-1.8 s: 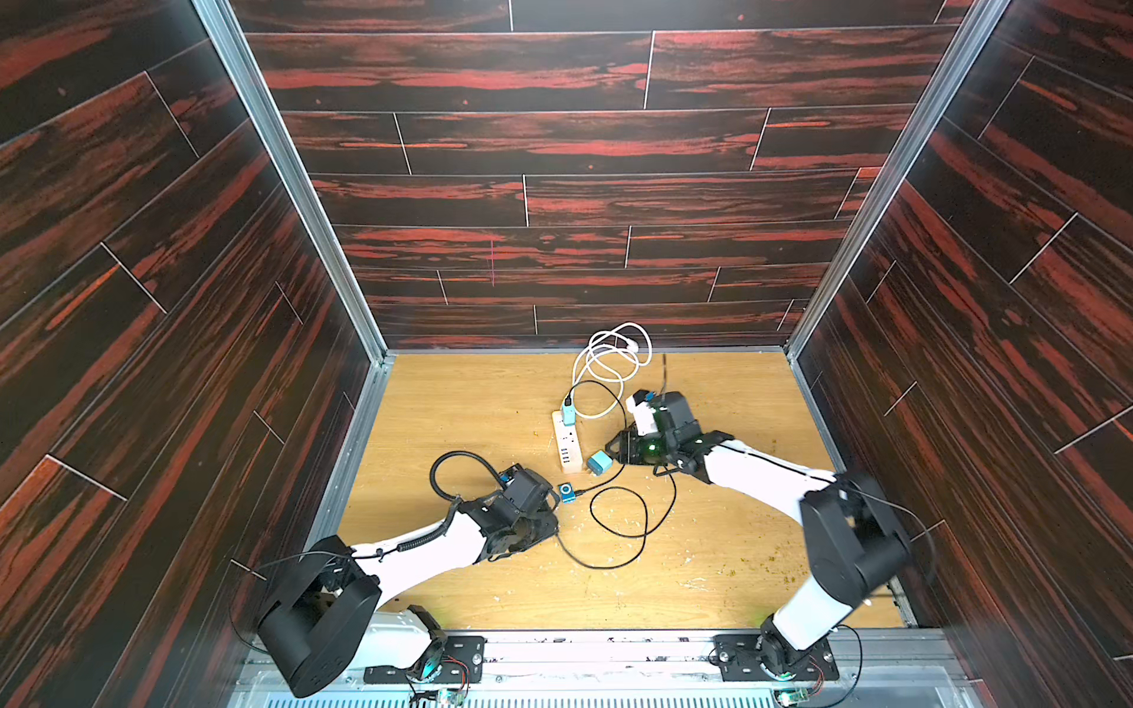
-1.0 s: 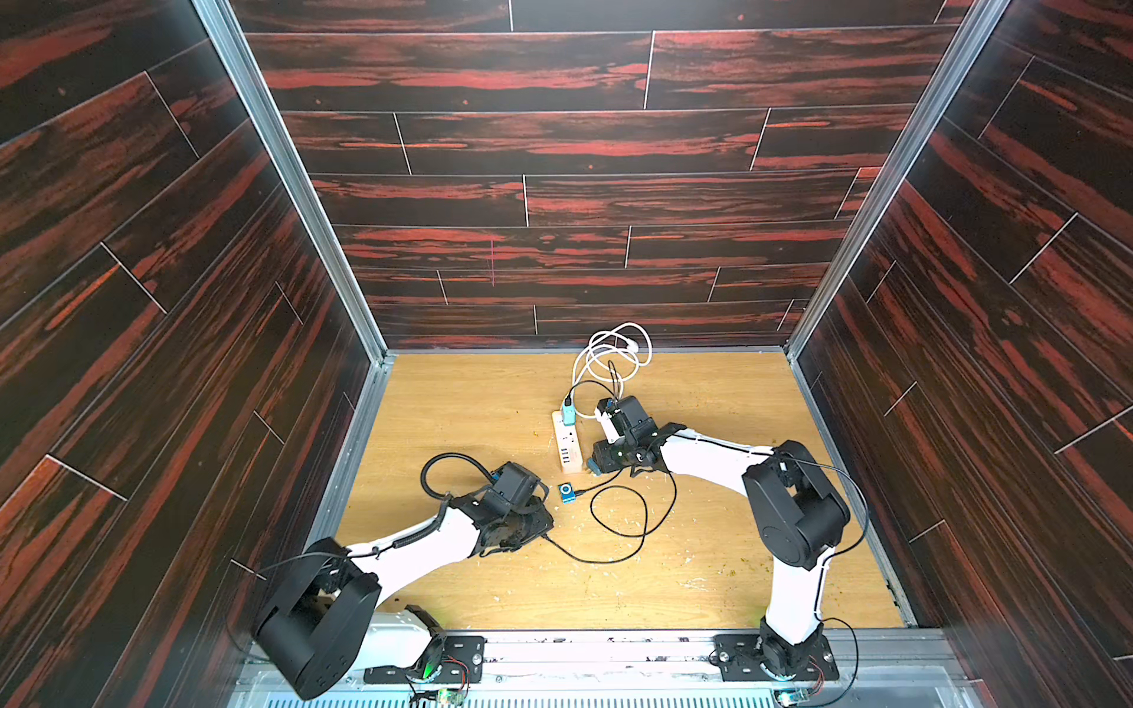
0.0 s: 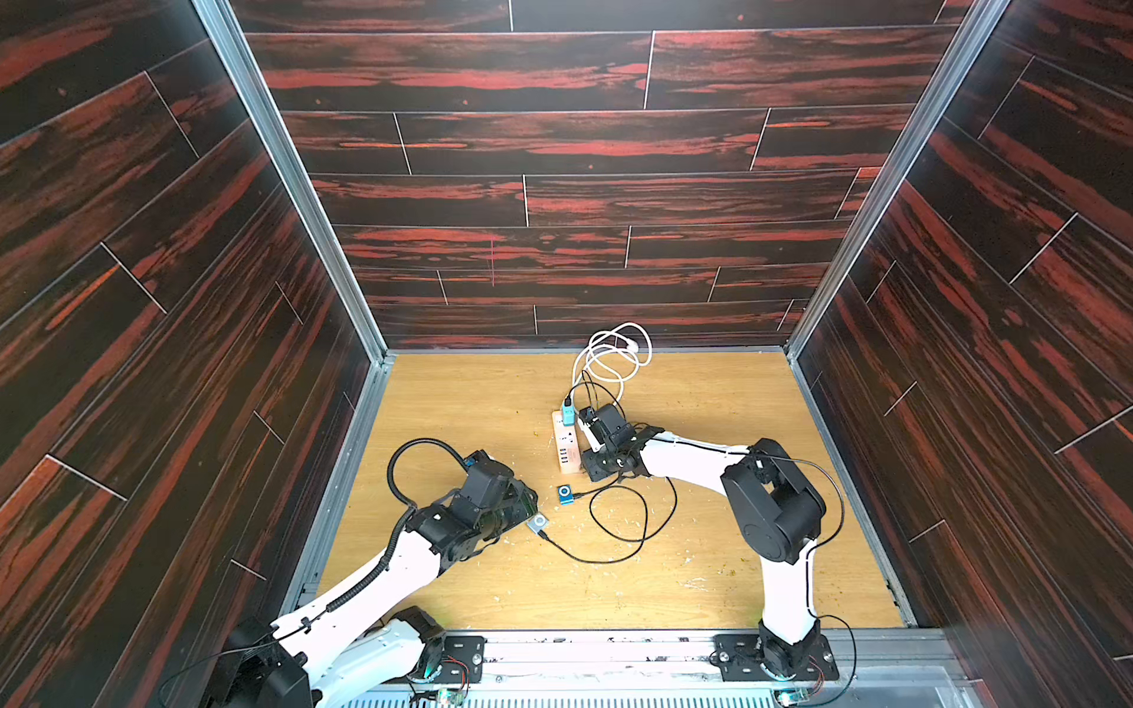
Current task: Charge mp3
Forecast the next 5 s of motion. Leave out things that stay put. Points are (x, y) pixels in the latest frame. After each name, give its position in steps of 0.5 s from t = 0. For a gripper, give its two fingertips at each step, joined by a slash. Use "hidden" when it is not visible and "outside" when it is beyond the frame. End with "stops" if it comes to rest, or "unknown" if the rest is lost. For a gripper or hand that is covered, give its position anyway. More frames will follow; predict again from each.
teal USB charger: hidden hidden (581, 479) (577, 491) (576, 493) (575, 494) (571, 497) (554, 490) (545, 477) stops
robot's left gripper: (513, 508)/(536, 495) (527, 504)/(548, 490) (550, 491)/(567, 474) (561, 491)/(574, 473) (567, 487)/(574, 474) (571, 486)/(576, 477) (568, 488)/(572, 479) (548, 483)/(551, 475) (534, 463)/(536, 455) stops
robot's right gripper: (586, 466)/(604, 458) (590, 471)/(605, 464) (572, 482)/(585, 473) (568, 490)/(580, 479) (565, 492)/(577, 481) (565, 494)/(577, 484) (563, 496)/(576, 485) (576, 479)/(590, 467) (560, 481)/(567, 476) (553, 472)/(558, 471) (545, 469)/(546, 468)

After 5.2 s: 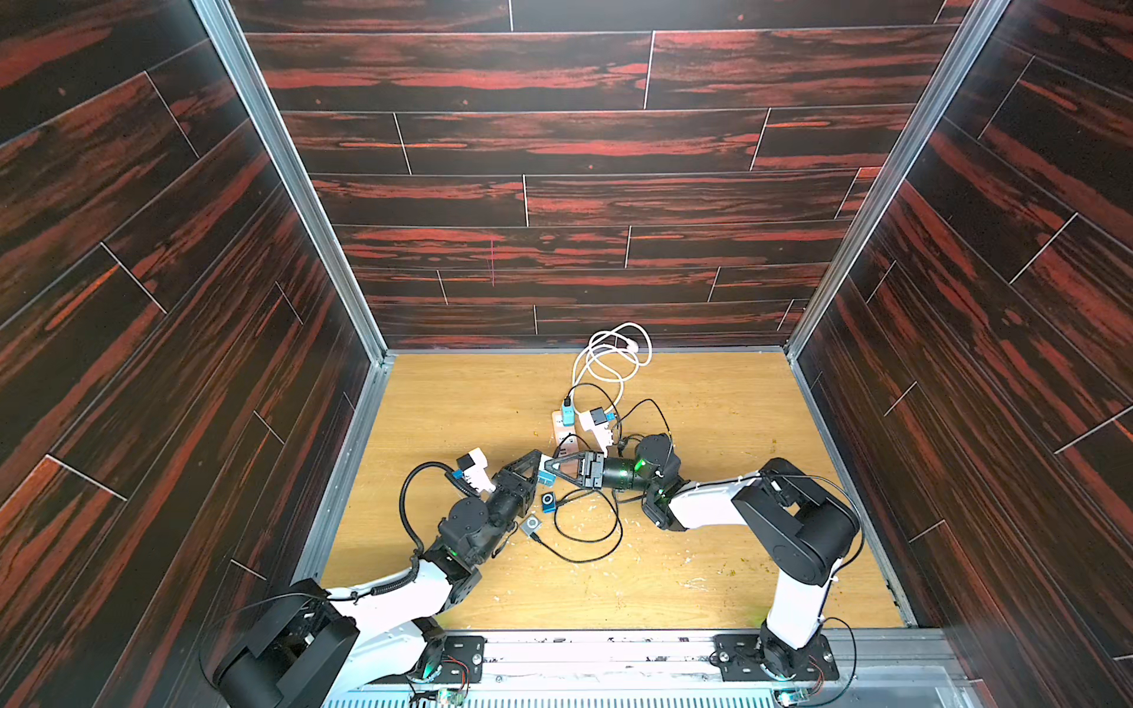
teal USB charger: (547, 471) (547, 472) (562, 460) (573, 445) (575, 439) hidden hidden hidden hidden hidden hidden
blue mp3 player: (549, 503) (550, 501) (555, 494) (559, 487) stops
robot's left gripper: (539, 459)/(539, 452) (539, 465)/(541, 451) (510, 472)/(521, 451) (500, 491)/(515, 470) (496, 496)/(512, 476) stops
robot's right gripper: (545, 466)/(546, 467) (549, 467)/(549, 468) (564, 457)/(569, 456) (570, 439)/(580, 438) (573, 428)/(583, 427) (565, 426)/(575, 425) (566, 423)/(576, 421) (562, 421)/(572, 420) (561, 425)/(572, 424) (562, 423)/(573, 422) (571, 424)/(581, 423)

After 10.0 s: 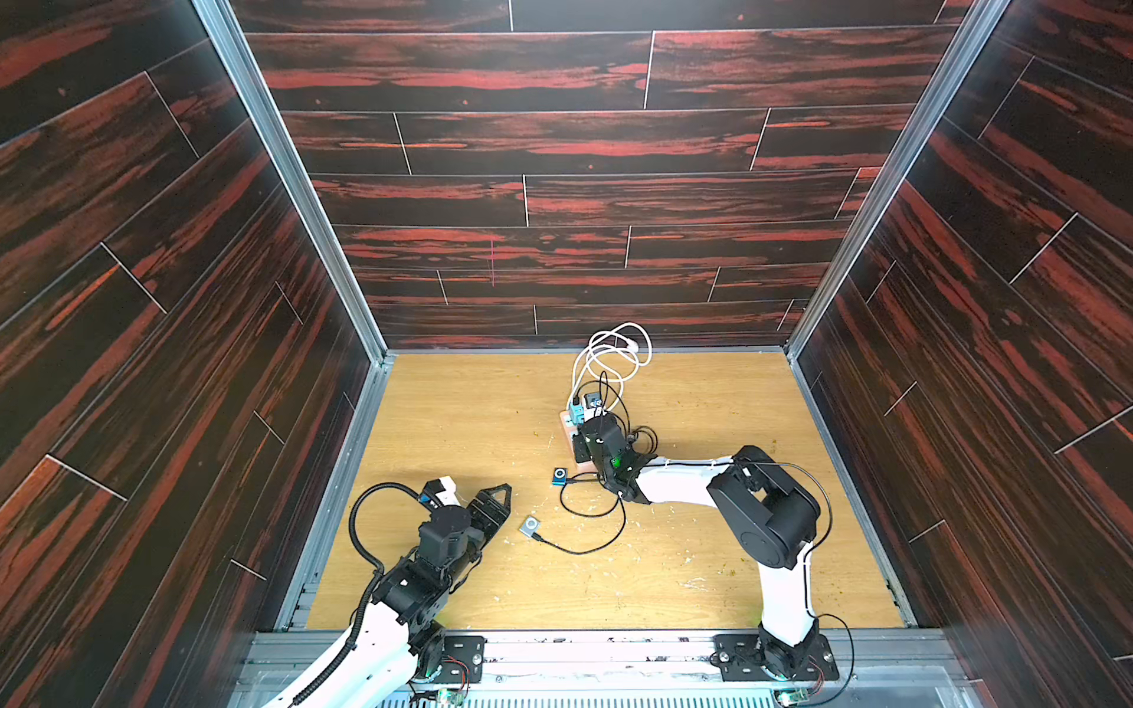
robot's left gripper: (493, 507)/(508, 487) (492, 508)/(507, 488) (491, 510)/(506, 490) (490, 510)/(506, 490) (490, 510)/(507, 490) (486, 484)/(510, 461) (457, 474)/(493, 444) (430, 460)/(467, 430) (390, 452)/(429, 425) (379, 470)/(420, 448) (398, 457)/(440, 441)
robot's right gripper: (580, 426)/(590, 424) (580, 429)/(590, 427) (578, 427)/(588, 425) (578, 432)/(588, 430) (573, 444)/(593, 438) (613, 382)/(643, 376) (701, 429)/(744, 431) (739, 437)/(783, 447) (736, 435)/(779, 441) stops

